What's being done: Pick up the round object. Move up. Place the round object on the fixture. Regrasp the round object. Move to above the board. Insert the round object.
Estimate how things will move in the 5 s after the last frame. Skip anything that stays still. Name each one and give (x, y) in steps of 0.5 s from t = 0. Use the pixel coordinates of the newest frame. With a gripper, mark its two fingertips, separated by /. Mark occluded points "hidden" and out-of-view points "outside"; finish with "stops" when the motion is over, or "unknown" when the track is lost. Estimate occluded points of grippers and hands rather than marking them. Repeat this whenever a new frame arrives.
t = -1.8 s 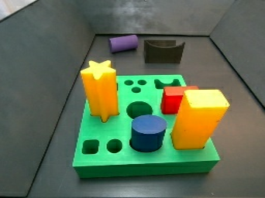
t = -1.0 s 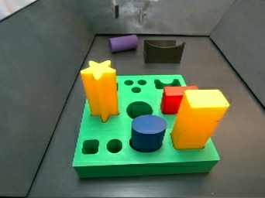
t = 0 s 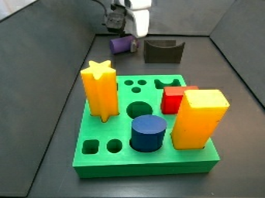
purple cylinder: (124, 44) (123, 43) (123, 42) (122, 39) (122, 30) (122, 15) (122, 2) (129, 1) (141, 3) (154, 5) (161, 0)
gripper: (134, 51)/(123, 42) (131, 50)/(126, 46) (132, 49)/(127, 45) (130, 48)/(126, 44) (131, 37)/(127, 33) (132, 24)/(127, 20) (132, 4)/(127, 1) (142, 7)/(134, 5) (156, 9)/(145, 8) (161, 9)/(149, 9) (166, 3)/(154, 4)

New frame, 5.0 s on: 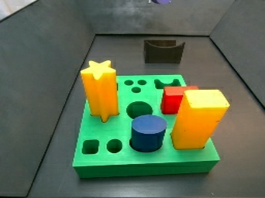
purple cylinder: (161, 0) (165, 0) (166, 8) (164, 27) (164, 37) (164, 40) stops
gripper: (166, 3)/(154, 4) (172, 3)/(160, 3) (170, 18)/(158, 17) (168, 39)/(157, 39) (168, 49)/(158, 49) (176, 48)/(152, 48) (179, 32)/(155, 32) (184, 15)/(157, 14) (190, 1)/outside (189, 2)/outside (187, 1)/outside

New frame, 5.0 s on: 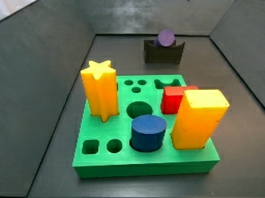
gripper: (187, 1)/outside outside outside outside (181, 9)/(153, 9) (177, 29)/(152, 30) (175, 43)/(151, 44) (175, 44)/(151, 44) (179, 35)/(167, 34) (194, 13)/(181, 12) outside

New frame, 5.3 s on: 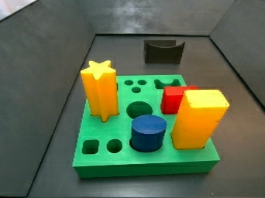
purple cylinder: hidden hidden hidden hidden (137, 0) (139, 2) (146, 11) (146, 41) (142, 66) (142, 83) (144, 94)
gripper: outside outside outside outside outside outside outside (157, 42)/(134, 34) (152, 67)/(131, 59) (148, 93)/(130, 84) (153, 101)/(136, 92)

